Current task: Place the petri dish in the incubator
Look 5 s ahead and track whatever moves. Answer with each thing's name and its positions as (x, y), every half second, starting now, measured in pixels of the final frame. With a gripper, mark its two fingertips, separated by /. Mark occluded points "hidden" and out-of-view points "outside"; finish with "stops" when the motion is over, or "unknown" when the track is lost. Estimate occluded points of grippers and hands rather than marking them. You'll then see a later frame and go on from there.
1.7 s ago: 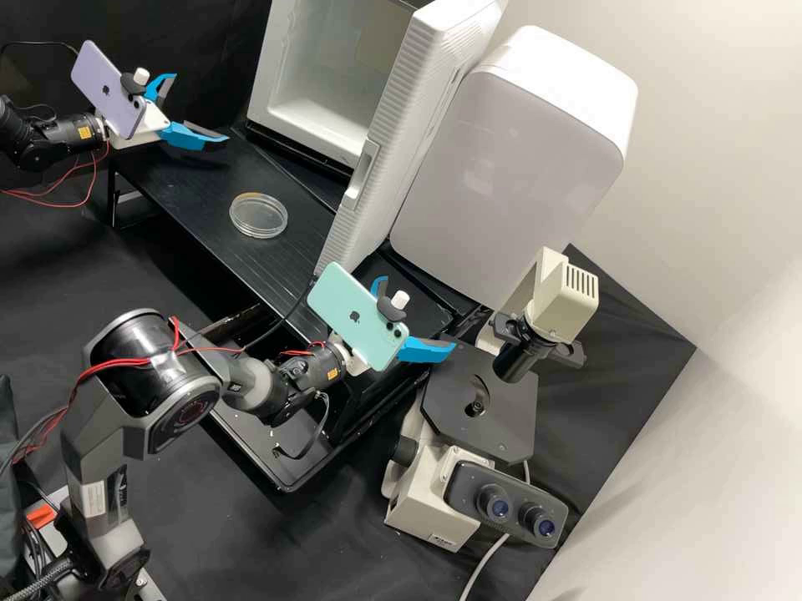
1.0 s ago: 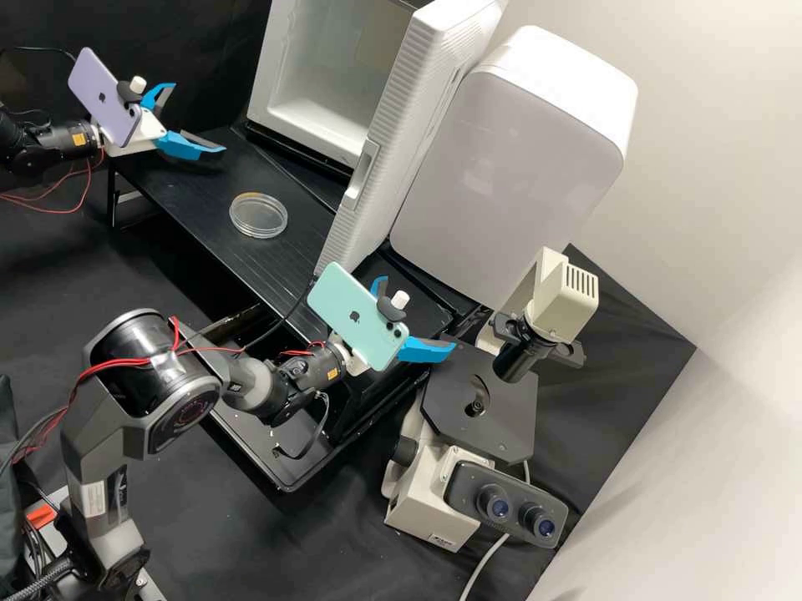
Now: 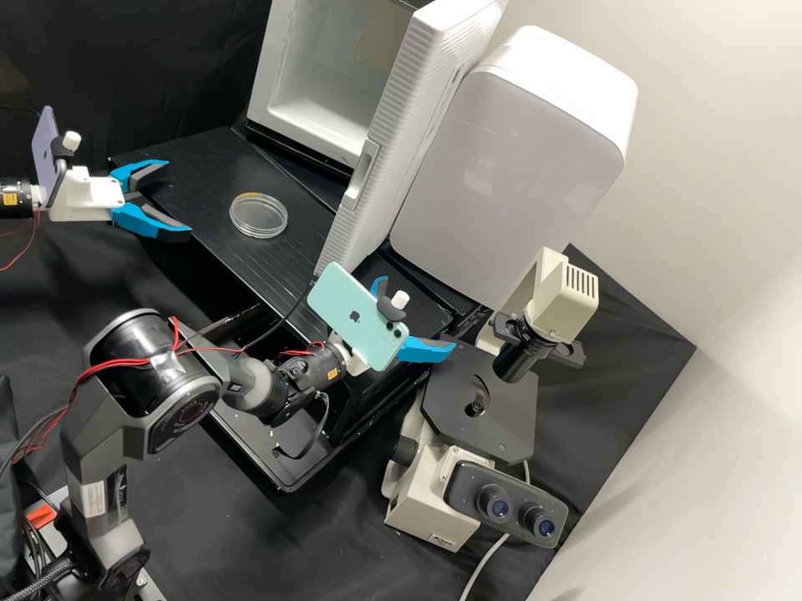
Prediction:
robot's left gripper: (179, 231)/(157, 170) (194, 242)/(171, 178) (218, 217)/(189, 157) (240, 233)/(209, 171) (257, 242)/(223, 183) (260, 243)/(232, 194) (262, 250)/(232, 193) (262, 254)/(230, 192) (268, 255)/(235, 194) (268, 236)/(254, 209) (269, 236)/(254, 209)

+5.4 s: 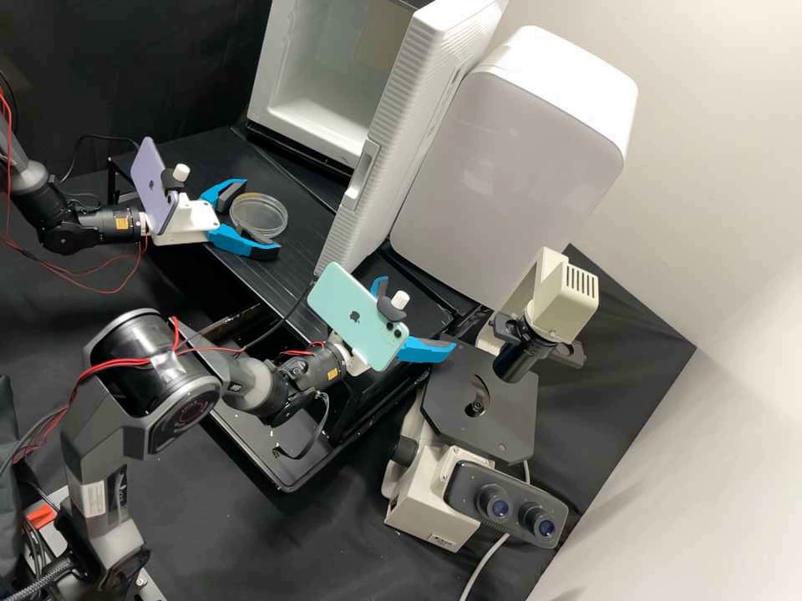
clear petri dish: (258, 215) (258, 215) (260, 217) (262, 218) (263, 219) (264, 220) (263, 215) (259, 188) (259, 174) (281, 154) (308, 124)
robot's left gripper: (269, 236)/(254, 210) (269, 235)/(254, 209) (269, 235)/(254, 209) (270, 236)/(255, 209) (270, 236)/(256, 210) (270, 236)/(256, 210) (269, 236)/(255, 209) (263, 197)/(249, 168) (260, 189)/(247, 160) (289, 162)/(271, 134) (316, 140)/(293, 113)

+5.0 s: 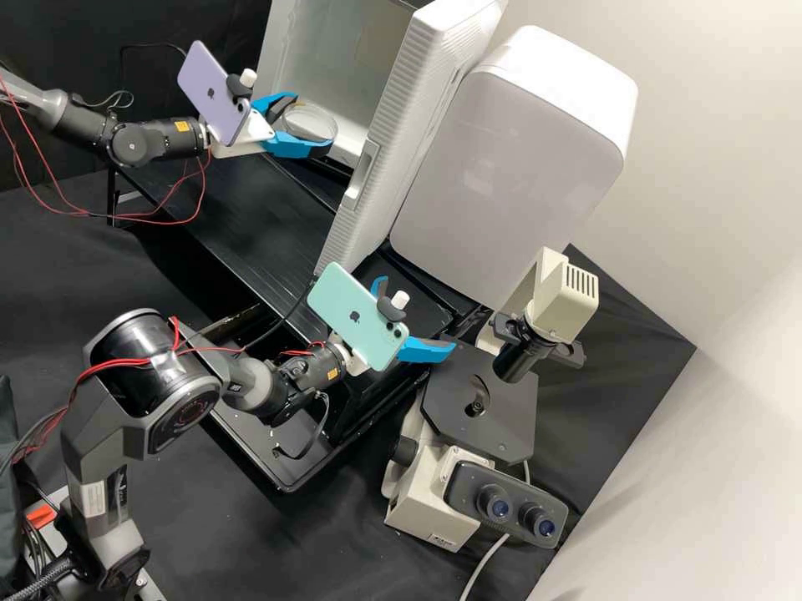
clear petri dish: (308, 124) (321, 128) (315, 122) (322, 121) (337, 128) (338, 119) (324, 115) (328, 126) (334, 137) (332, 128) (327, 108)
robot's left gripper: (316, 140)/(293, 113) (330, 140)/(304, 116) (327, 137)/(299, 115) (331, 134)/(301, 113) (355, 139)/(327, 119) (356, 130)/(327, 110) (332, 118)/(299, 101) (336, 132)/(302, 114) (351, 149)/(320, 129) (345, 136)/(313, 117) (341, 115)/(308, 97)

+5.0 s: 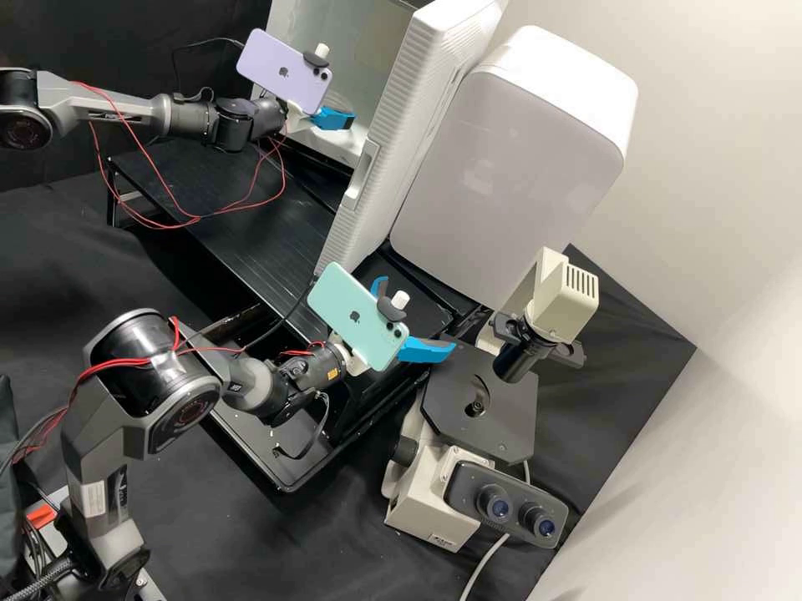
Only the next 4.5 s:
clear petri dish: (327, 108) (322, 110) (320, 114) (318, 118) stops
robot's left gripper: (341, 115)/(308, 97) (338, 114)/(304, 96) (336, 116)/(303, 99) (331, 123)/(298, 105) (348, 139)/(272, 98) (348, 140)/(272, 99) (347, 140)/(272, 99) (339, 158)/(266, 109) (319, 196)/(250, 141) (307, 189)/(241, 124)

